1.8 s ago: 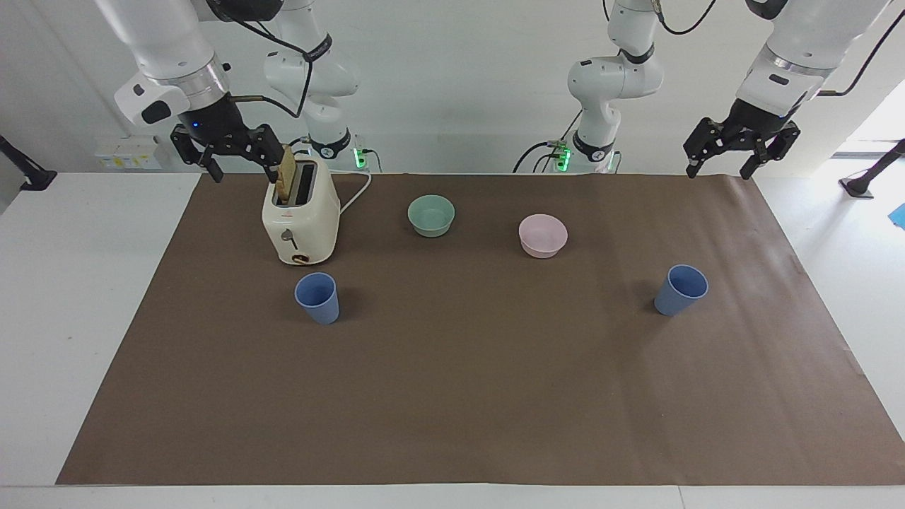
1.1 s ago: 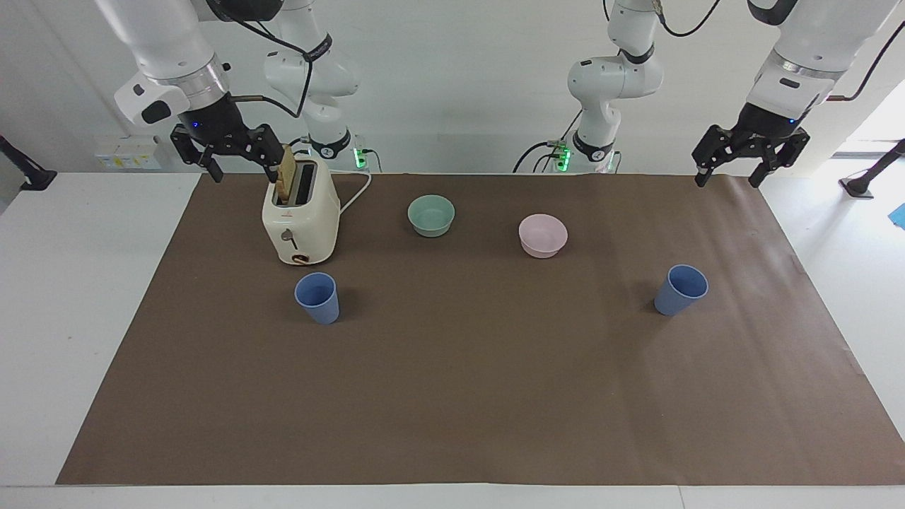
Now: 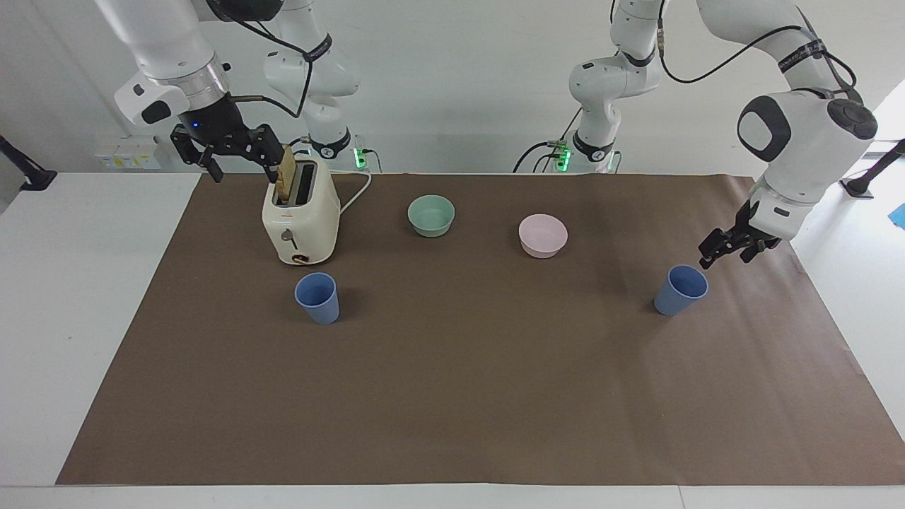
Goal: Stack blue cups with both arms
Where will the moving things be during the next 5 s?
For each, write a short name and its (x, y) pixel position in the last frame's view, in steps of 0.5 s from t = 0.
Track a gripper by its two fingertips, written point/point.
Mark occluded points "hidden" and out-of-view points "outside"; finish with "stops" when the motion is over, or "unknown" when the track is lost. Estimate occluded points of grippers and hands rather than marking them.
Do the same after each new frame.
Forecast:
blue cup: (680, 290) (680, 290) (679, 290) (680, 296) (607, 294) (526, 295) (496, 292) stops
robot's left gripper: (708, 266)/(746, 259) (689, 282)/(723, 275) (691, 286)/(702, 283) (707, 291)/(708, 291) (624, 288)/(625, 287) (533, 287)/(534, 287) (511, 288)/(512, 287) (502, 288)/(510, 286) (507, 295)/(542, 285) (577, 302)/(615, 294) (645, 264)/(689, 261)
robot's right gripper: (222, 179)/(273, 180) (222, 179)/(273, 180) (222, 179)/(273, 180) (222, 179)/(273, 180) (222, 179)/(273, 180) (222, 179)/(273, 180) (222, 179)/(273, 180) (219, 179)/(270, 180) (218, 183)/(269, 184) (240, 234)/(286, 235) (270, 274)/(313, 273)

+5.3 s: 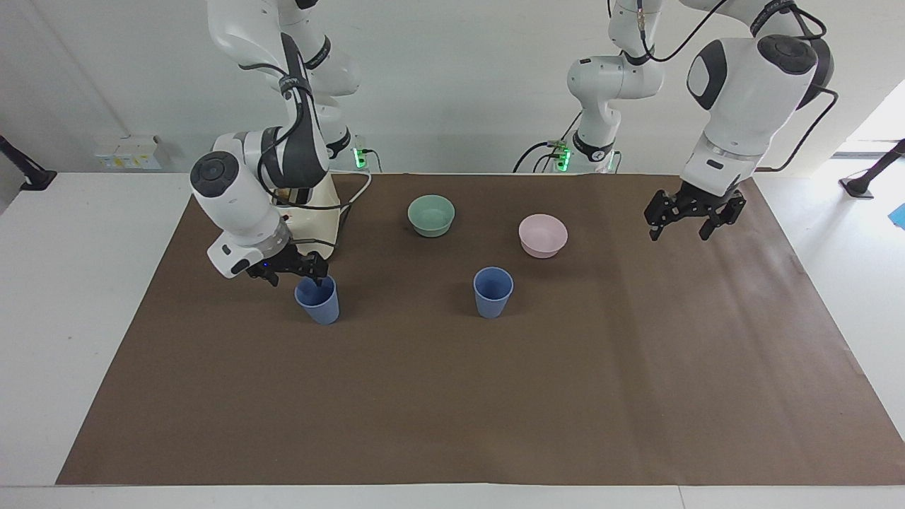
blue cup: (317, 297) (317, 297) (317, 292) (333, 276) (389, 256) (444, 241) (470, 243) (489, 257) (494, 264) (495, 269) (495, 283)
robot's left gripper: (656, 239)/(703, 238) (679, 189)/(729, 188) (681, 180)/(731, 180) (689, 172)/(739, 172) stops
robot's right gripper: (278, 283)/(318, 283) (280, 288)/(317, 289) (298, 292)/(304, 292) (306, 278)/(308, 278) (368, 255)/(370, 254) (434, 235)/(436, 235) (452, 234)/(455, 234) (475, 257)/(477, 257) (474, 264)/(476, 264) (476, 273)/(478, 272) (476, 282)/(479, 282)

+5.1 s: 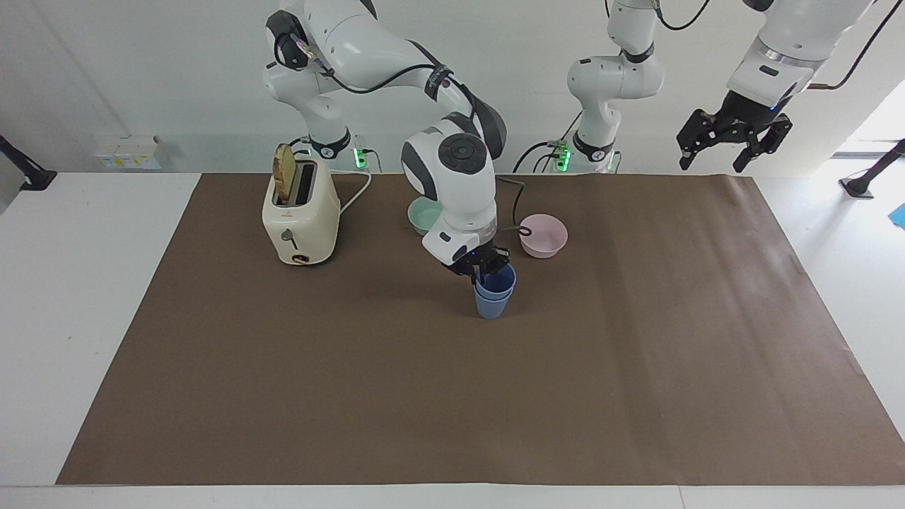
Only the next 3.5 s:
robot's right gripper: (474, 282)/(481, 282) (458, 280)/(496, 279) (427, 269)/(471, 268) (315, 260)/(365, 255) (265, 226)/(319, 221) (232, 204)/(285, 202) (229, 186)/(281, 185) (228, 182)/(280, 181)

